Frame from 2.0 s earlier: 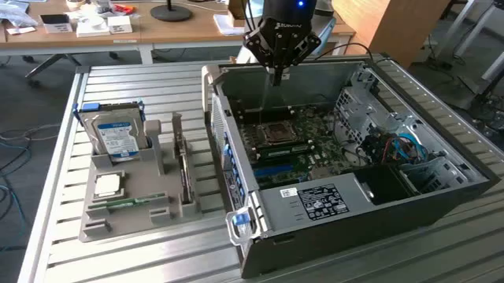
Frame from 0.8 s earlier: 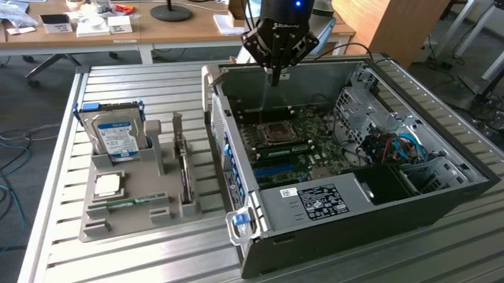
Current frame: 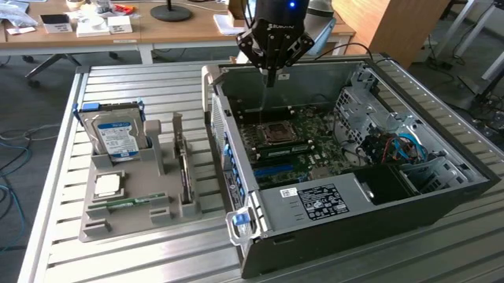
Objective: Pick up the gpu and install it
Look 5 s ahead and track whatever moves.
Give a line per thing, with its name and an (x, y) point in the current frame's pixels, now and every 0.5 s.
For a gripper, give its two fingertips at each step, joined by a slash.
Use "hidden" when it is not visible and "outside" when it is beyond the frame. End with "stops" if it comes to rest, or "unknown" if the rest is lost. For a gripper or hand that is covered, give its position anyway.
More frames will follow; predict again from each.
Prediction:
gripper: (267, 85)/(267, 85) (264, 85)/(263, 85) (260, 86)/(259, 86) (256, 87)/(256, 87) (252, 87)/(252, 87) (247, 88)/(247, 88) (241, 89)/(241, 89) (235, 90)/(235, 90) (230, 91)/(230, 91) (223, 92)/(223, 92) (215, 93)/(215, 93)

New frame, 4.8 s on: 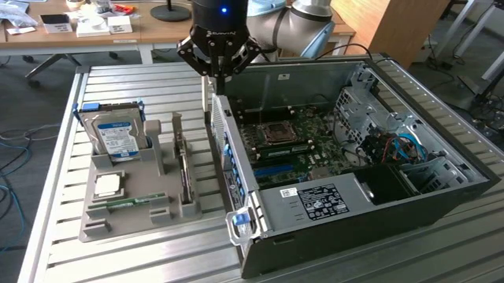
gripper: (218, 93)/(218, 93) (211, 94)/(211, 94) (205, 95)/(205, 95) (200, 95)/(199, 95) (193, 96)/(192, 96) (187, 97)/(187, 97) (183, 97)/(183, 97) (182, 97)/(182, 97) stops

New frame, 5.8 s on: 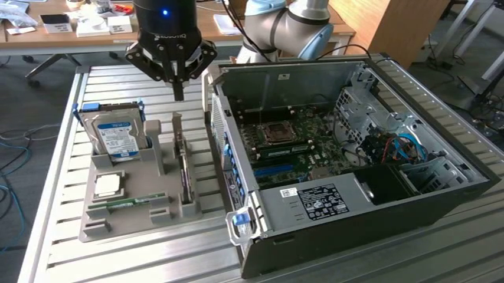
gripper: (179, 99)/(179, 99) (179, 101)/(179, 101) (180, 103)/(179, 103) (180, 107)/(180, 107) (181, 111)/(181, 111) (182, 114)/(181, 114) (182, 116)/(181, 116) (182, 117)/(181, 117) stops

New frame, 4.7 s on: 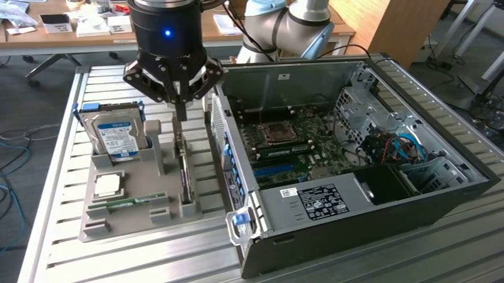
gripper: (182, 119)/(182, 119) (182, 121)/(182, 121) (180, 122)/(180, 122) (177, 123)/(177, 123) (177, 123)/(176, 123) (177, 123)/(176, 123) (177, 123)/(176, 123) (183, 122)/(170, 123) (187, 122)/(166, 123) stops

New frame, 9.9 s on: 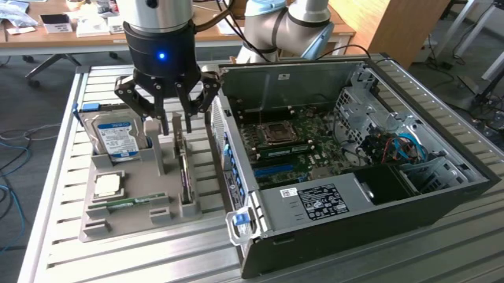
gripper: (188, 131)/(167, 133) (188, 131)/(168, 133) (188, 133)/(168, 135) (188, 134)/(168, 136) (188, 135)/(168, 137) (188, 136)/(168, 138) (188, 136)/(168, 138) (189, 137)/(169, 139) (189, 138)/(169, 140) stops

